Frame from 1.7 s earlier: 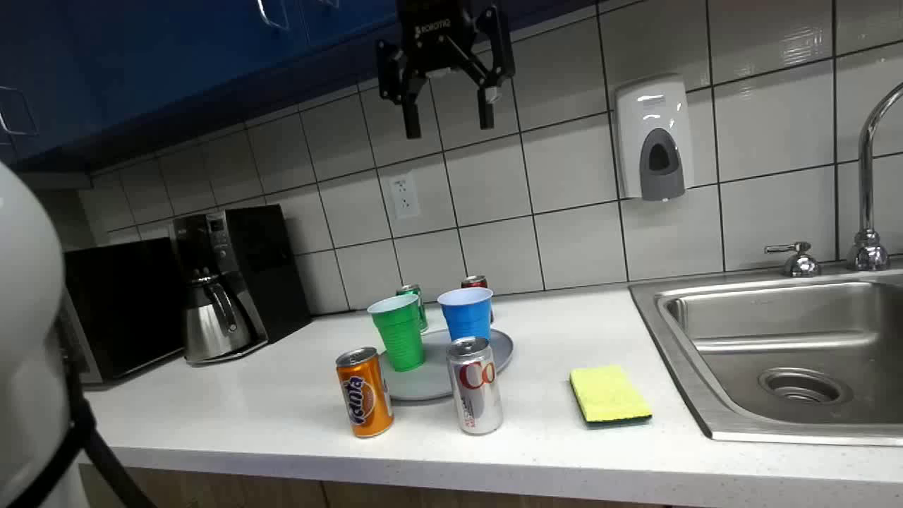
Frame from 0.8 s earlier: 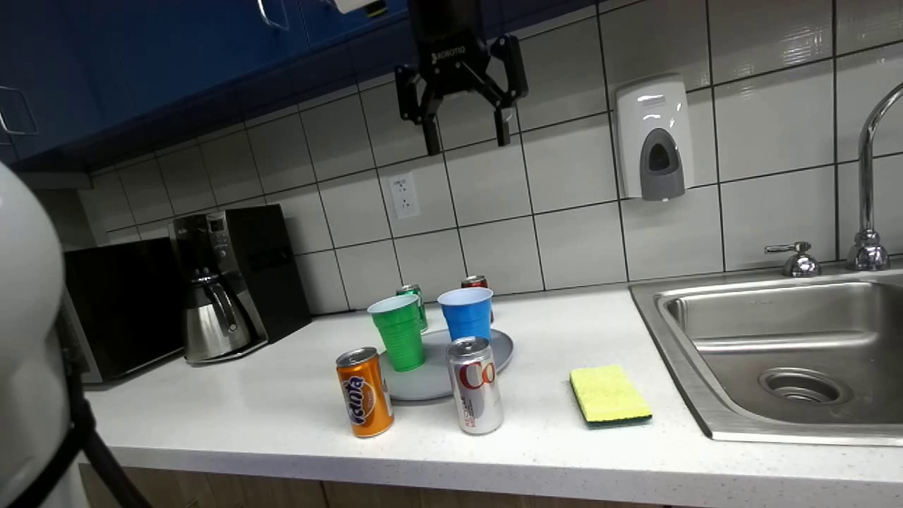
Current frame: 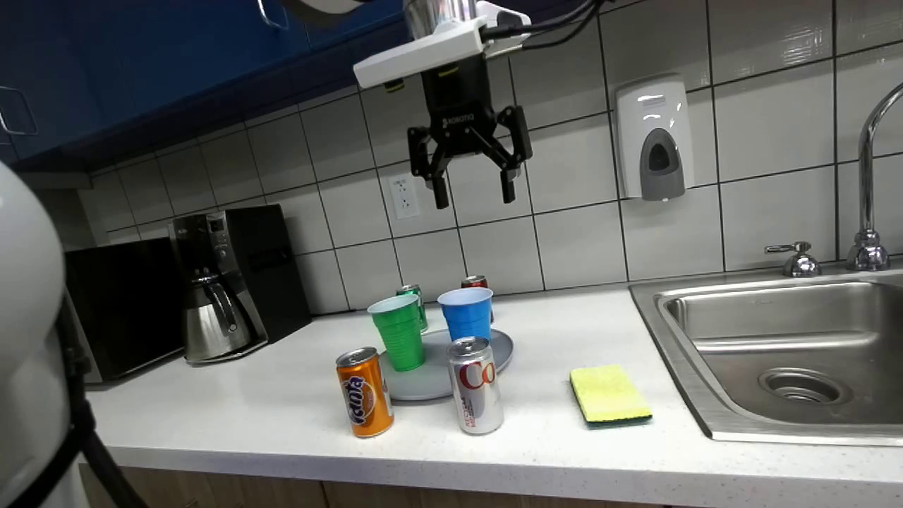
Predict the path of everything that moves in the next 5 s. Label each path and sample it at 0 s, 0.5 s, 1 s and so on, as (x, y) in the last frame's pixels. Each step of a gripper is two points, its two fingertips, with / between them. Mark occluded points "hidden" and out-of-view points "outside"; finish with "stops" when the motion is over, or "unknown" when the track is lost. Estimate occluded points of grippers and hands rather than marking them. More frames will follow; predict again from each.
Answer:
blue plastic cup: (468, 320) (468, 320) (468, 320) (468, 320) (468, 320) (468, 320) (468, 320) (469, 314) (469, 302) (470, 289) (487, 284)
gripper: (510, 202)/(447, 209) (512, 230)/(452, 236) (515, 252)/(459, 258) (510, 270)/(458, 274) (514, 283)/(464, 285) (517, 298)/(467, 300) (517, 309)/(474, 310) (501, 315)/(487, 315) (491, 306)/(489, 306) (486, 276)/(484, 276) (511, 267)/(509, 267)

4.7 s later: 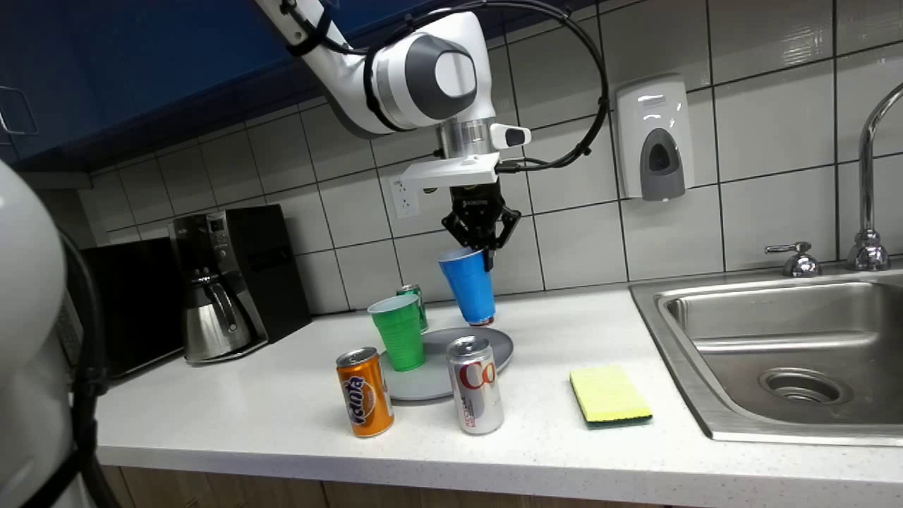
blue plastic cup: (470, 285) (496, 283) (522, 282) (542, 284) (552, 294) (566, 312) (576, 320) stops
gripper: (489, 270)/(488, 270) (525, 268)/(522, 268) (557, 268)/(555, 268) (568, 269)/(566, 269) (579, 284)/(577, 284) (593, 301)/(591, 301) (606, 308)/(589, 305) (623, 290)/(573, 285) (616, 258)/(557, 254) (570, 250)/(515, 247) (511, 261)/(462, 257)

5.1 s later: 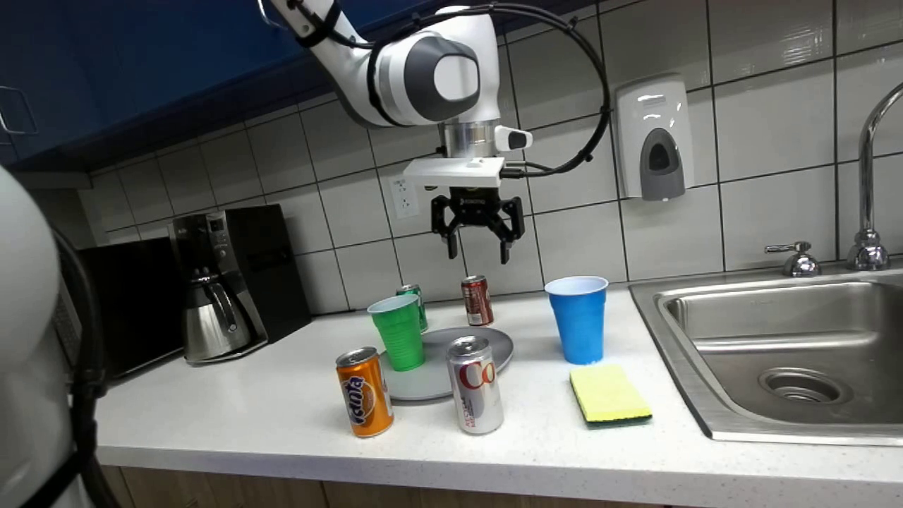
green plastic cup: (399, 332) (399, 332) (399, 332) (399, 332) (399, 332) (399, 332) (399, 332) (401, 333) (411, 325) (429, 306) (461, 296)
gripper: (504, 262)/(455, 259) (463, 272)/(416, 270) (444, 285)/(396, 284) (438, 301)/(389, 300) (439, 312)/(389, 314) (445, 310)/(396, 314) (440, 313)/(406, 316) (427, 318)/(422, 318) (427, 313)/(425, 313) (449, 290)/(447, 291) (483, 282)/(481, 282)

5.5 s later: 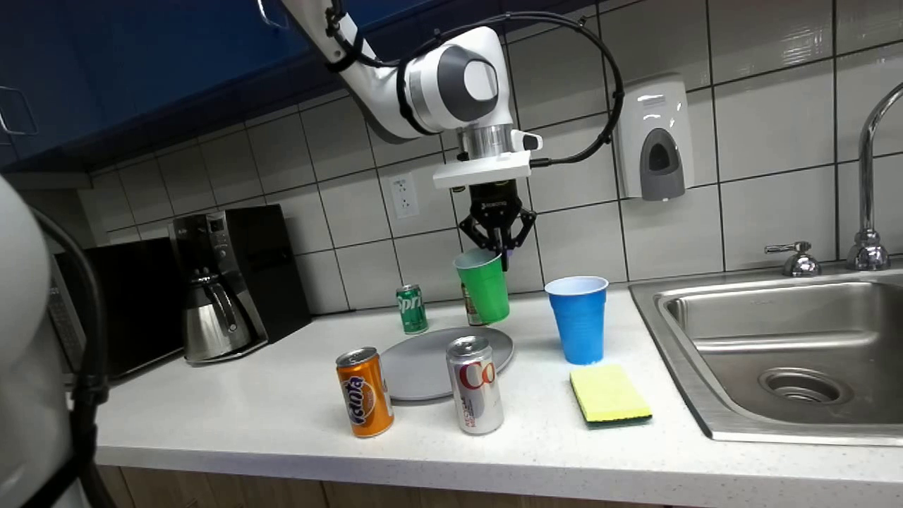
green plastic cup: (484, 286) (507, 282) (524, 286) (537, 293) stops
gripper: (506, 271)/(504, 271) (529, 268)/(527, 268) (547, 272)/(545, 273) (554, 276)/(550, 276) (571, 274)/(540, 275) (579, 265)/(532, 267) (570, 254)/(523, 257) (539, 254)/(494, 257) (515, 258)/(472, 261) (501, 266)/(459, 269) (498, 273)/(457, 277)

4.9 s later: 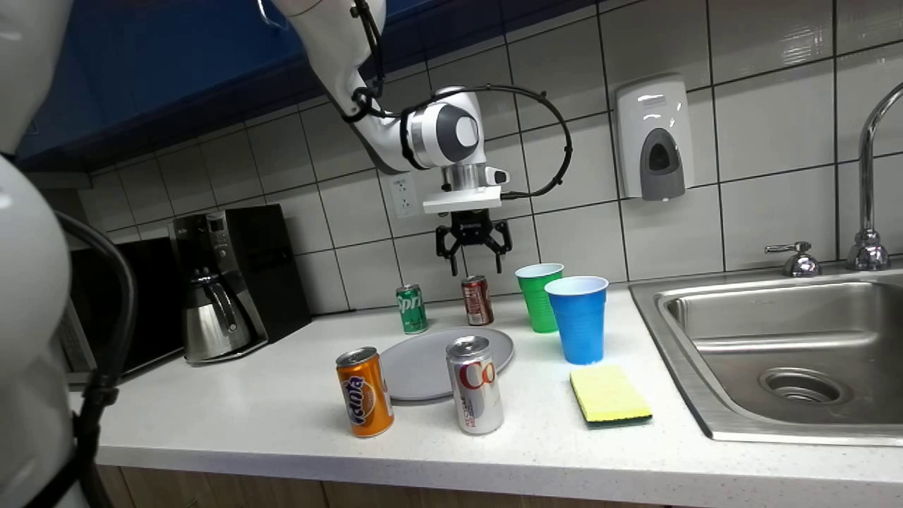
dark red soda can: (477, 301) (477, 301) (477, 301) (478, 301) (480, 301) (481, 300) (476, 295) (468, 294) (465, 303) (463, 311) (461, 319)
gripper: (499, 272)/(457, 275) (497, 276)/(457, 282) (498, 281)/(459, 288) (498, 285)/(460, 292) (493, 289)/(469, 294) (493, 289)/(469, 293) (489, 283)/(465, 287) (479, 281)/(454, 286) (473, 287)/(446, 292) (478, 299)/(450, 302) (481, 301)/(448, 305)

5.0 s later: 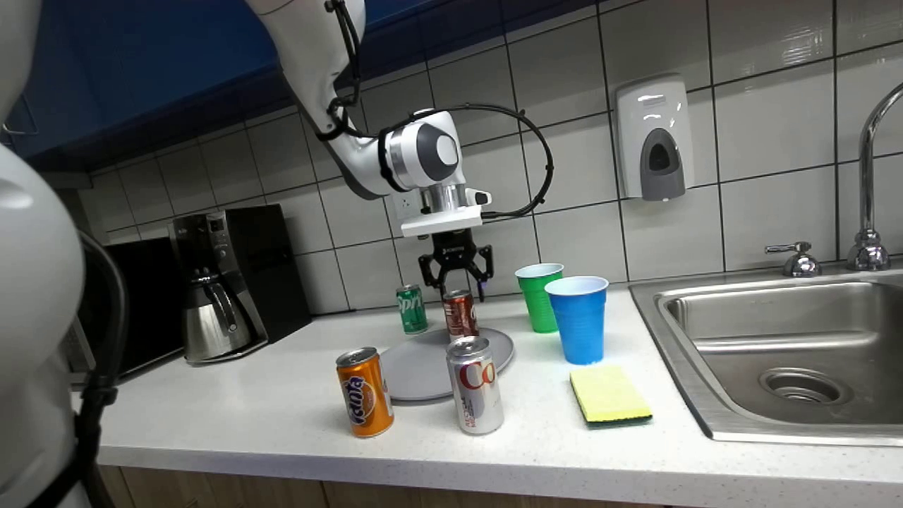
gripper: (481, 301)/(448, 305) (485, 286)/(442, 293) (476, 273)/(434, 280) (456, 273)/(414, 280) (433, 276)/(392, 283) (427, 282)/(386, 289) (423, 287)/(384, 295) (427, 292)/(389, 301) (430, 294)/(393, 303) (430, 294)/(394, 303) (424, 300)/(399, 306)

